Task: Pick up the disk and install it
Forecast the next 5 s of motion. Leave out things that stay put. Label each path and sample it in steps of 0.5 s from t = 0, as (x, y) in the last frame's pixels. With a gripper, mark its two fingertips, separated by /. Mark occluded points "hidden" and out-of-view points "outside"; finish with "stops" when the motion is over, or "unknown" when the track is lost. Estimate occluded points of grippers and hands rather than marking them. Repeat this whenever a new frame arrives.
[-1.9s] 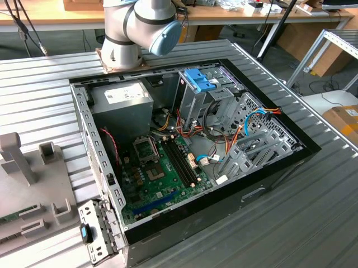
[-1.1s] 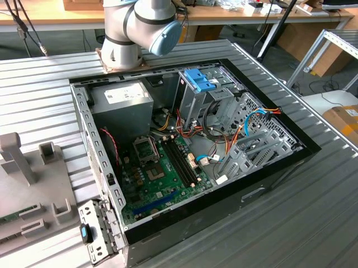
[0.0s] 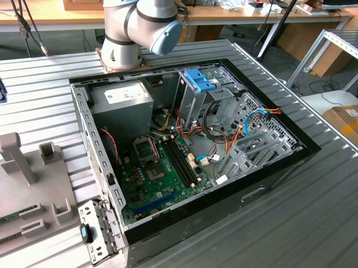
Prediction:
hard disk in blue caddy: (1, 89) (2, 77) (6, 62) (12, 55) (23, 52) (38, 51) (44, 49) (44, 47) (50, 46) (61, 44) (77, 42)
gripper: outside outside outside outside outside outside/(1, 35) (3, 24)/(5, 34) (2, 20)/(4, 30) (6, 19)/(9, 29) (28, 18)/(31, 27) (54, 16)/(58, 25)

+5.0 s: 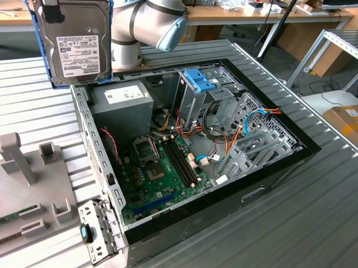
hard disk in blue caddy: (77, 42) (96, 41) (108, 41) (110, 43) (112, 44) (113, 45) (114, 46) (115, 47) (121, 47) (130, 48) (141, 50)
gripper: (54, 16)/(58, 25) (81, 15)/(86, 23) (83, 15)/(89, 23) (87, 18)/(93, 27) (88, 18)/(93, 27) (88, 19)/(93, 27) (88, 19)/(93, 27) (90, 20)/(96, 29) (96, 21)/(101, 30) (112, 21)/(119, 30) (121, 24)/(128, 33)

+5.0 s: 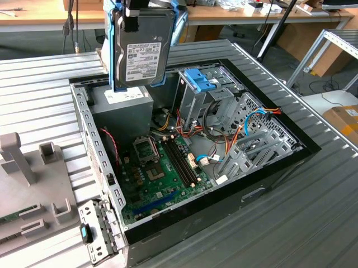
hard disk in blue caddy: (141, 50) (150, 57) (156, 61) (158, 62) (159, 63) (161, 64) (161, 64) (162, 65) (167, 70) (171, 74) (177, 79)
gripper: (121, 24)/(128, 33) (132, 32)/(139, 41) (138, 37)/(145, 47) (139, 38)/(146, 47) (140, 38)/(147, 47) (141, 38)/(149, 48) (141, 38)/(149, 48) (142, 39)/(150, 48) (148, 43)/(156, 53) (153, 48)/(161, 58) (160, 56)/(169, 67)

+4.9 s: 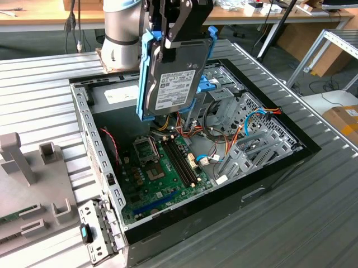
hard disk in blue caddy: (175, 78) (184, 84) (192, 91) (201, 97) (210, 104) (220, 105) (233, 104) (245, 102) (257, 100) (266, 100) (268, 100)
gripper: (158, 53)/(167, 64) (168, 64)/(177, 75) (178, 75)/(189, 87) (183, 80)/(193, 93) (194, 80)/(205, 93) (202, 84)/(214, 97) (216, 85)/(228, 97) (235, 80)/(247, 92) (253, 76)/(265, 88) (259, 77)/(271, 89) (263, 77)/(275, 88)

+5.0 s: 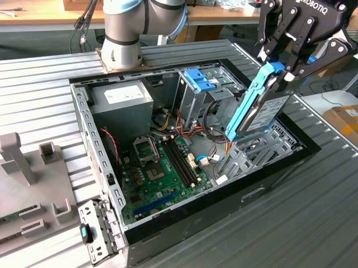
hard disk in blue caddy: (268, 100) (270, 101) (272, 102) (275, 104) (276, 105) (277, 107) (277, 108) (277, 110) stops
gripper: (263, 77)/(275, 88) (266, 78)/(278, 88) (266, 80)/(279, 90) (272, 81)/(285, 91) (273, 82)/(286, 91) (275, 84)/(288, 94) (274, 87)/(286, 97) (274, 88)/(286, 98) stops

